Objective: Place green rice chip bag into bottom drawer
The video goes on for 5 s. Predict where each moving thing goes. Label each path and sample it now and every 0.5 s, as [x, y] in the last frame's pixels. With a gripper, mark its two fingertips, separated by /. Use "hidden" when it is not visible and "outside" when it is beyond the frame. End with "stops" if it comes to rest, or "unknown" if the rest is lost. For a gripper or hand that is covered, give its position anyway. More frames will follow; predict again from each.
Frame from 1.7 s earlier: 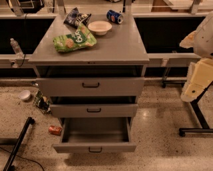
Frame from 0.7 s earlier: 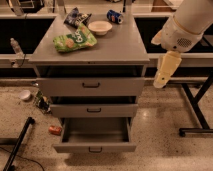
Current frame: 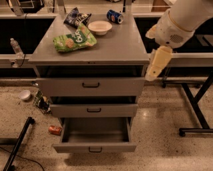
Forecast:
green rice chip bag: [75, 40] [75, 40] [75, 40] [75, 40] [75, 40] [75, 40] [75, 40] [75, 40] [74, 39] [74, 38] [82, 38]
robot gripper: [149, 79]/[146, 36] [124, 63]/[123, 26] [110, 58]/[111, 25] [101, 57]/[102, 27] [90, 54]/[89, 27] [82, 52]/[86, 24] [75, 51]/[80, 24] [71, 50]/[78, 24] [71, 47]/[76, 28] [71, 43]/[77, 30] [80, 42]/[85, 31]

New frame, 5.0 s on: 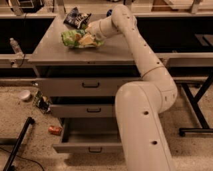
green rice chip bag: [82, 38] [93, 35] [102, 42] [109, 58] [112, 84] [112, 89] [116, 103] [116, 109] [114, 110] [111, 112] [106, 118]
robot gripper: [80, 42]/[85, 31] [91, 39]/[96, 27] [99, 45]/[106, 31] [105, 61]/[112, 46] [109, 88]/[114, 72] [108, 93]/[114, 78] [112, 107]/[117, 93] [112, 113]/[118, 99] [111, 114]/[117, 101] [109, 117]/[115, 104] [104, 123]/[110, 111]

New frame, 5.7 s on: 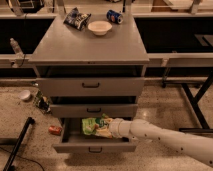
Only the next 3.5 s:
green rice chip bag: [99, 127] [97, 125] [97, 127] [98, 130] [99, 132] [98, 132] [98, 130] [101, 132]
robot gripper: [97, 131]/[104, 121] [95, 129]/[102, 120] [95, 131]/[102, 122] [96, 134]/[103, 125] [97, 136]/[103, 128] [96, 135]/[102, 127] [96, 133]/[103, 126] [99, 139]/[115, 126]

